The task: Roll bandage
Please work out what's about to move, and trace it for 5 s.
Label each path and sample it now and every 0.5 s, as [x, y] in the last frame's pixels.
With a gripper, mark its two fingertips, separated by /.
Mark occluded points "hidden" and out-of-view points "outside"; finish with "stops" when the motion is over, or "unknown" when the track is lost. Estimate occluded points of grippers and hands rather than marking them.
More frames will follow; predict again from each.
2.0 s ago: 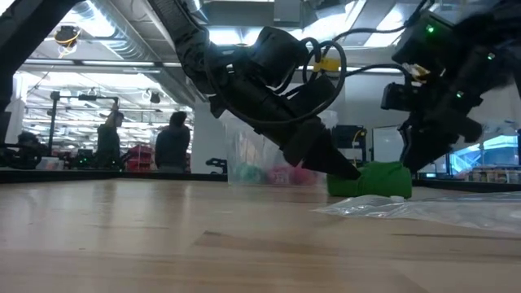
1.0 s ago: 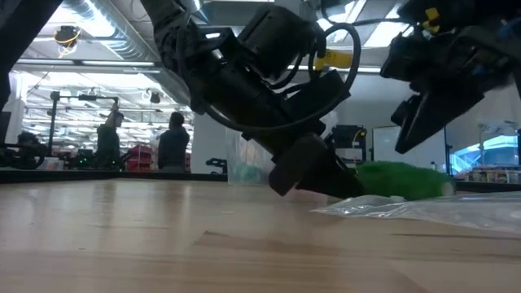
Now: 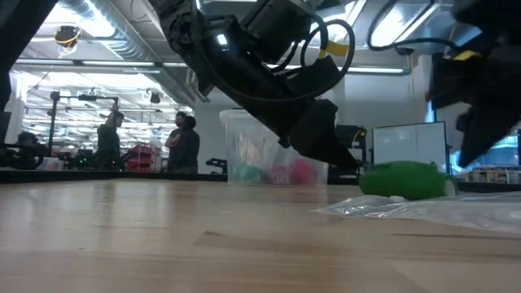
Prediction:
green bandage roll: [407, 181] [408, 181] [404, 180] [384, 179] [369, 180] [353, 167] [353, 151] hidden hidden hidden hidden
robot's left gripper: [347, 161]/[352, 165] [348, 161]/[353, 164] [348, 160]/[354, 164] [348, 160]/[354, 164] [345, 166]/[350, 170] [344, 175]/[348, 181] [288, 63]/[290, 62] outside outside outside outside
robot's right gripper: [470, 148]/[464, 157] [464, 163]/[448, 166] [447, 183]/[438, 179] [424, 170]/[418, 163] [401, 179]/[397, 168] [380, 171]/[380, 170] [392, 89]/[392, 90] outside outside outside outside

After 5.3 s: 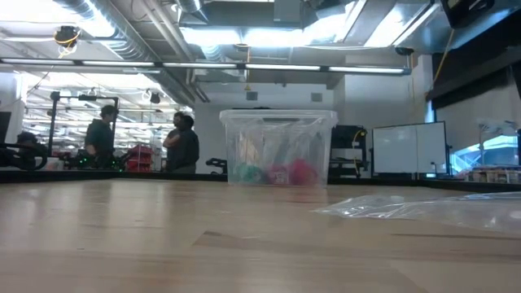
green bandage roll: hidden hidden hidden hidden hidden [405, 2] [370, 5] hidden hidden hidden hidden
robot's left gripper: outside outside outside outside outside outside [313, 8]/[314, 8] outside outside outside outside

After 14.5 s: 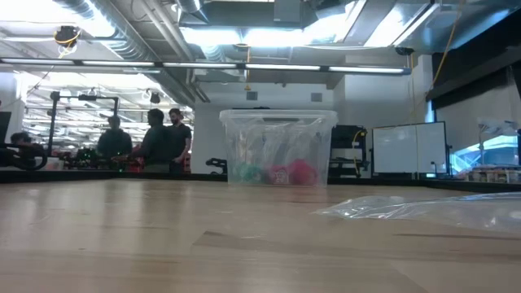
green bandage roll: hidden hidden hidden hidden hidden hidden hidden hidden [348, 67] [340, 130] [331, 179]
robot's left gripper: outside outside outside outside outside outside outside outside [305, 5]/[305, 5] [304, 121]/[304, 122] [290, 178]/[291, 179]
robot's right gripper: outside outside outside outside outside outside outside outside outside [336, 116]/[337, 116] [328, 167]/[328, 167]

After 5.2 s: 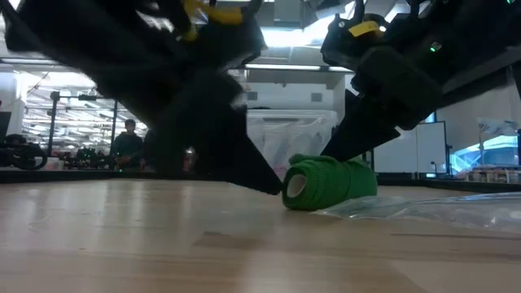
green bandage roll: [329, 183] [329, 184] [332, 185] [334, 183] [335, 180] [335, 178] [335, 177] [338, 177] [340, 177] [333, 178] [328, 178]
robot's left gripper: [276, 182]/[279, 186] [300, 124]/[310, 123] [308, 178]/[317, 177] [314, 174]/[323, 173] [314, 174]/[323, 174] [315, 173]/[325, 172] [317, 171]/[327, 170] [317, 170]/[327, 169] [317, 172]/[326, 171] [322, 149]/[331, 148] [319, 134]/[327, 133]
robot's right gripper: [327, 167]/[327, 167] [326, 167]/[327, 167] [328, 159]/[329, 158] [352, 111]/[350, 111] [375, 142]/[368, 138] [376, 166]/[365, 163] [369, 140]/[356, 142] [347, 144]/[346, 144] stops

